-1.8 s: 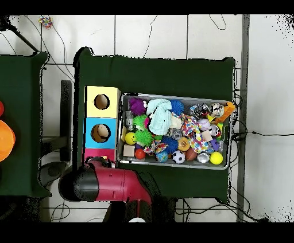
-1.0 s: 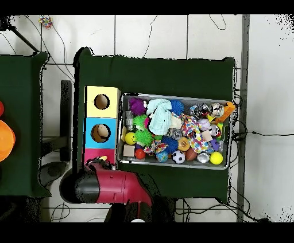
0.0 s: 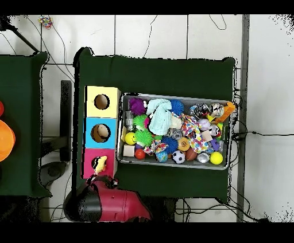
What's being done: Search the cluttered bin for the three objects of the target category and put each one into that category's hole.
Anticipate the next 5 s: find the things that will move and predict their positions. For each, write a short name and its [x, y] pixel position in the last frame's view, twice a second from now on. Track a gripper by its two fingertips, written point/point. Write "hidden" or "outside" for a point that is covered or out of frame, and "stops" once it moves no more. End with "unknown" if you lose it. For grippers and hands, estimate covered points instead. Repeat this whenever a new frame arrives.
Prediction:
gripper: [110, 176]/[110, 176] [104, 178]/[104, 178] [100, 177]/[100, 177] [100, 174]/[100, 174] [101, 172]/[101, 172] stops

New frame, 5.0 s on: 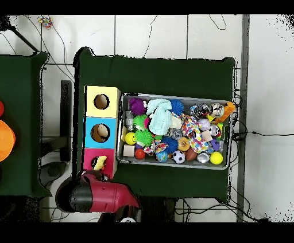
gripper: [100, 171]/[100, 171] [96, 169]/[96, 169] [91, 166]/[91, 166] [92, 164]/[92, 164] [90, 162]/[90, 162] [92, 149]/[92, 149] [96, 144]/[96, 144] [97, 145]/[97, 145] [96, 147]/[96, 147] [102, 151]/[102, 151] [116, 153]/[116, 153]

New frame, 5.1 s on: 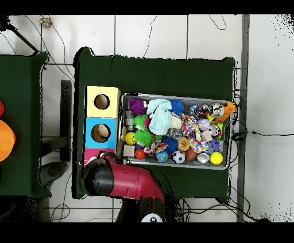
gripper: [117, 154]/[117, 154] [115, 163]/[115, 163] [113, 166]/[113, 166] [110, 166]/[110, 166] [110, 166]/[110, 166] [109, 164]/[109, 164] [107, 165]/[107, 165] [105, 166]/[105, 166] [102, 169]/[102, 169] stops

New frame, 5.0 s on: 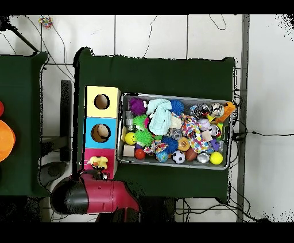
gripper: [100, 170]/[100, 170] [102, 166]/[102, 166] [102, 166]/[102, 166] [101, 166]/[101, 166] [100, 166]/[100, 166] [102, 166]/[102, 166] [103, 165]/[103, 165] [104, 164]/[104, 164] [104, 165]/[104, 165] stops

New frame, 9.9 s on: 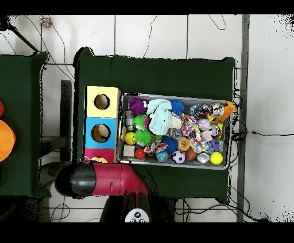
gripper: [99, 167]/[99, 167] [99, 165]/[99, 165] [98, 161]/[98, 161] [99, 157]/[99, 157] [99, 157]/[99, 157] [99, 155]/[99, 155] [101, 154]/[101, 154] [101, 154]/[101, 154] [103, 156]/[103, 156] [105, 163]/[105, 163] [106, 166]/[106, 166]

